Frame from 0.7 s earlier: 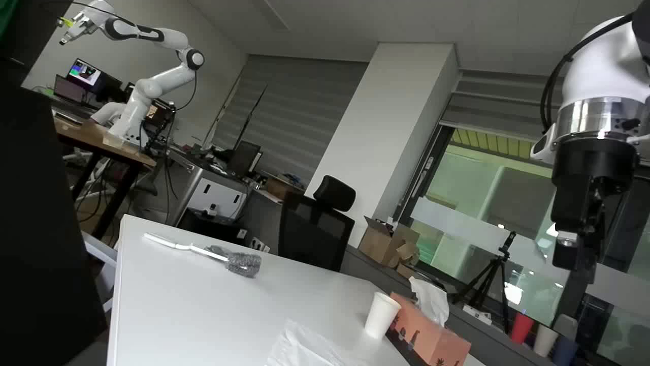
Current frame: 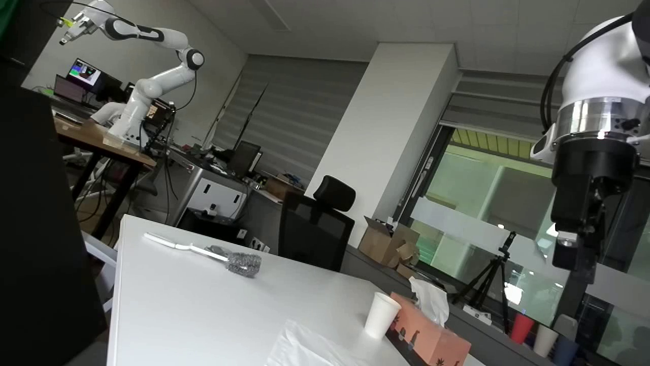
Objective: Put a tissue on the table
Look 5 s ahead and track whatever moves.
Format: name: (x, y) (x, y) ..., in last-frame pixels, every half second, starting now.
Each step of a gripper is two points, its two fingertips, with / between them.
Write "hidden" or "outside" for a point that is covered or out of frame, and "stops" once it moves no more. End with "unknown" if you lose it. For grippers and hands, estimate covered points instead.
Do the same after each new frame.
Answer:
gripper: (579, 278)/(566, 267) (575, 274)/(562, 267) (566, 267)/(548, 269) (562, 274)/(540, 272) (561, 274)/(540, 272) (561, 275)/(540, 273) (524, 273)/(504, 273) (485, 273)/(466, 276) (468, 274)/(450, 279) (469, 274)/(450, 278) (464, 282)/(445, 288)

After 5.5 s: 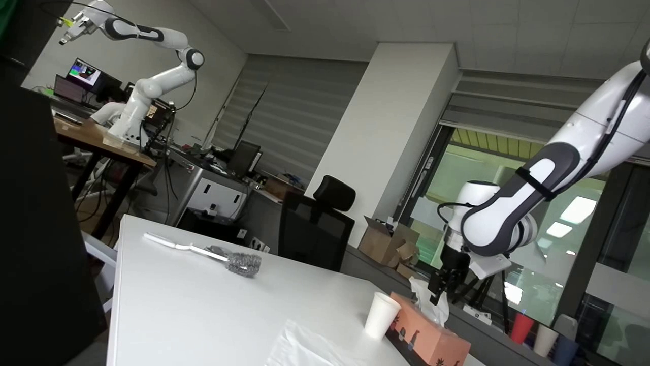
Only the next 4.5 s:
white tissue: (431, 302) (430, 301) (429, 295) (422, 283) (406, 256) (373, 261) (336, 303) (325, 334) stops
gripper: (449, 295)/(434, 301) (441, 300)/(436, 302) (436, 293)/(436, 294) (434, 263)/(434, 263) (426, 229)/(426, 229) (389, 228)/(388, 228) (350, 282)/(350, 283) (341, 303)/(339, 316) (352, 294)/(350, 314) (374, 271)/(370, 285)

